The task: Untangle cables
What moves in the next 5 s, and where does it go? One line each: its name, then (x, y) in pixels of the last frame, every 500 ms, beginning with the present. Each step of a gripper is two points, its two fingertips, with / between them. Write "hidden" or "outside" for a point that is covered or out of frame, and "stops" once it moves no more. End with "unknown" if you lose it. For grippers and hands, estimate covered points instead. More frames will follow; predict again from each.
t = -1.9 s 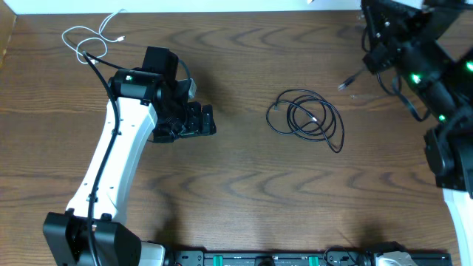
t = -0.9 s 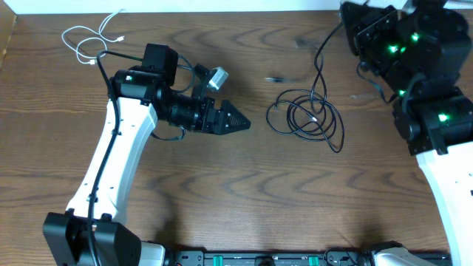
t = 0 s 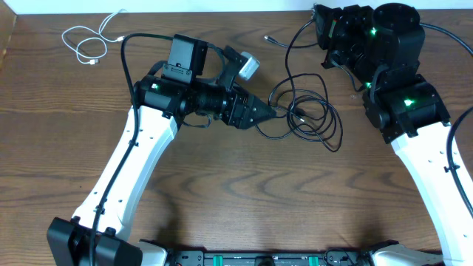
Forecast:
short black USB cable: (296, 74) (296, 73) (296, 72) (296, 70) (299, 79) (287, 64) (264, 62) (228, 44) (122, 58) (186, 35) (154, 54)
robot's left gripper: (260, 102)/(275, 114) (272, 100)/(280, 106) (272, 103)/(279, 107) (273, 104)/(278, 107) (273, 99)/(274, 100) (286, 37)/(287, 38) outside outside outside outside (83, 18)/(84, 17)
robot's right gripper: (317, 10)/(317, 10) (316, 8)/(316, 8) (318, 6)/(318, 6) (319, 3)/(319, 3) (337, 23)/(337, 23) (370, 55)/(373, 74) (371, 78)/(397, 113) (370, 90)/(400, 123) stops

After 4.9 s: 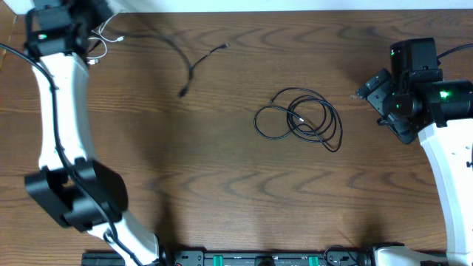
short black USB cable: (160, 51) (127, 68) (100, 76) (90, 78) (89, 80) (89, 80) (85, 81) (80, 83) (73, 85) (67, 86) (67, 86)
robot's left gripper: (97, 1)/outside (45, 57)/(46, 57) (5, 68)/(6, 67) outside/(7, 72) (55, 74)/(81, 57) (85, 91)/(105, 65) (95, 95)/(104, 80) (96, 88)/(96, 87) (50, 105)/(50, 104) (52, 121)/(61, 98) (59, 77)/(79, 59)
robot's right gripper: (370, 92)/(400, 124) (370, 86)/(399, 119) (371, 85)/(399, 116) (371, 84)/(400, 116) (370, 85)/(400, 117) (362, 90)/(392, 119) (358, 91)/(387, 120) stops

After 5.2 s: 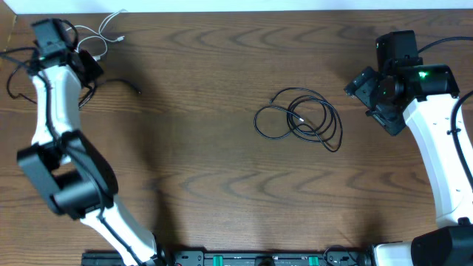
short black USB cable: (67, 86) (67, 86) (67, 86) (66, 87) (64, 88) (67, 93) (72, 100) (76, 101) (80, 100) stops
robot's left gripper: (72, 83)/(91, 70) (77, 91)/(95, 80) (82, 84)/(100, 74) (90, 86)/(100, 81) (92, 83)/(93, 82) (88, 73)/(89, 72) (94, 84)/(94, 83) (104, 91)/(105, 78) (92, 97)/(97, 79) (43, 136)/(54, 109) (42, 126)/(46, 115)
robot's right gripper: (356, 92)/(386, 120) (356, 92)/(386, 120) (356, 92)/(386, 120) (356, 94)/(386, 122) (356, 95)/(386, 123) (356, 100)/(387, 128) stops

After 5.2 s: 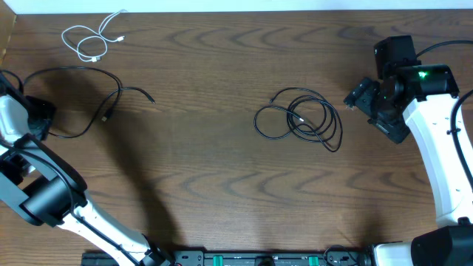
short black USB cable: (81, 100) (80, 99) (70, 101) (60, 103) (58, 103) (58, 103) (58, 103) (58, 103) (58, 104) (57, 108) (56, 113)
robot's left gripper: (45, 130)/(50, 117) (44, 136)/(50, 121) (40, 122)/(40, 120) (5, 136)/(8, 122) (4, 134)/(14, 103) (17, 107)/(33, 80) (88, 100)/(111, 86) (93, 82)/(109, 73) (99, 86)/(110, 80) (101, 82)/(102, 81) (89, 92)/(90, 91)
robot's right gripper: (356, 104)/(389, 131) (355, 104)/(387, 131) (355, 104)/(387, 131) (353, 102)/(385, 129) (350, 101)/(381, 128) stops

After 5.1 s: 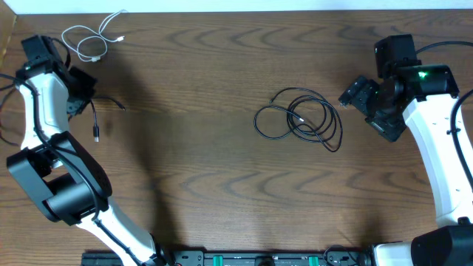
short black USB cable: (56, 114) (57, 120) (58, 121) (58, 120) (59, 119) (59, 117) (59, 111) (63, 107) stops
robot's left gripper: (90, 98)/(91, 97) (89, 111)/(99, 96) (77, 119)/(88, 97) (33, 157)/(39, 131) (27, 170)/(30, 150) (24, 144)/(24, 143) (20, 122)/(20, 121) (36, 110)/(36, 108) (24, 151)/(35, 120) (51, 130)/(69, 107) (79, 114)/(100, 99)

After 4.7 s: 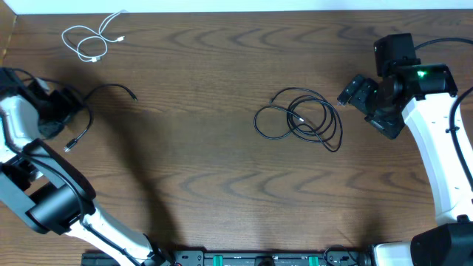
long coiled black cable: (304, 118) (304, 118) (304, 118) (304, 118) (304, 118) (304, 118) (304, 118) (304, 118) (304, 118) (306, 116) (310, 110)
robot's left gripper: (64, 123)/(84, 104) (89, 112)/(110, 101) (85, 118)/(100, 111) (95, 113)/(96, 112) (102, 107)/(103, 106) (86, 111)/(91, 86) (95, 113)/(106, 82) (164, 123)/(189, 104) (187, 129)/(220, 120) stops
robot's right gripper: (346, 101)/(379, 126) (346, 100)/(378, 125) (346, 101)/(379, 126) (346, 101)/(379, 126) (346, 103)/(379, 128) (346, 104)/(379, 129) (334, 107)/(371, 123) (299, 138)/(336, 139) (311, 145)/(327, 143) (320, 148)/(320, 148) (331, 24)/(331, 24)

